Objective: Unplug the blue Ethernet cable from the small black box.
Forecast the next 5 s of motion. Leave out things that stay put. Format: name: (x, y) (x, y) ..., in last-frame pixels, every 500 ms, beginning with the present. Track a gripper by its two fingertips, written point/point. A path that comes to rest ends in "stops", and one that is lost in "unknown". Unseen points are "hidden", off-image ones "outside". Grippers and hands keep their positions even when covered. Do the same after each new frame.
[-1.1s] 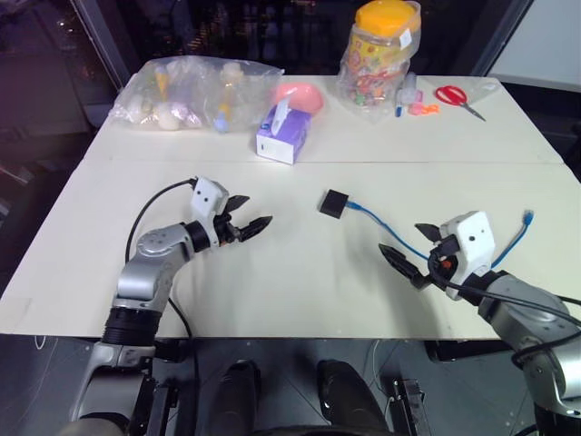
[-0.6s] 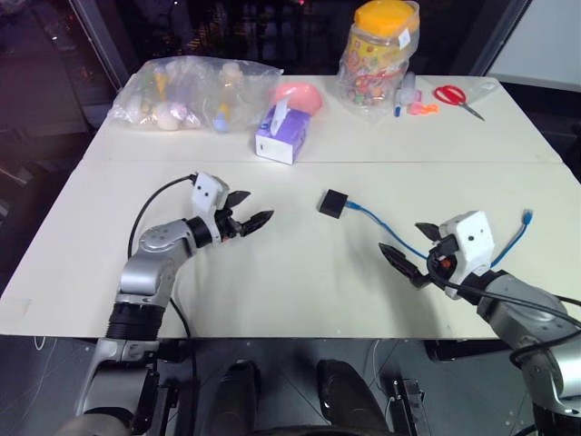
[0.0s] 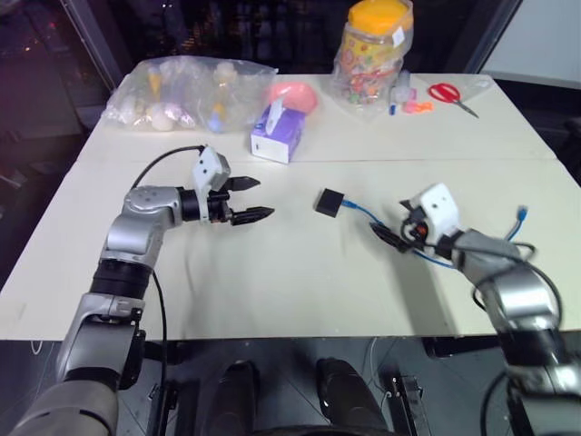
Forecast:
small black box: (330, 203) (324, 203) (326, 195) (335, 182) (331, 176) (328, 171) (328, 162) (334, 165) (336, 170) (337, 170) (334, 178)
blue Ethernet cable: (440, 243) (434, 241) (433, 235) (440, 226) (438, 218) (436, 210) (429, 209) (434, 213) (436, 218) (441, 222) (458, 231)
left gripper: (261, 183)/(275, 210) (257, 191)/(272, 217) (272, 185)/(289, 204) (307, 175)/(319, 185) (319, 171)/(324, 178) (332, 167)/(330, 172) (333, 156)/(331, 162) (339, 158)/(336, 163) (342, 163)/(339, 167) (342, 164)/(341, 169) (339, 169)/(343, 178)
right gripper: (399, 203)/(369, 223) (353, 195)/(338, 210) (345, 192)/(342, 198) (355, 176)/(352, 186) (356, 174)/(348, 192) (357, 172)/(343, 198) (373, 170)/(355, 171) (359, 156)/(353, 152) (356, 157)/(352, 153) (361, 159)/(357, 155) (369, 174)/(364, 171)

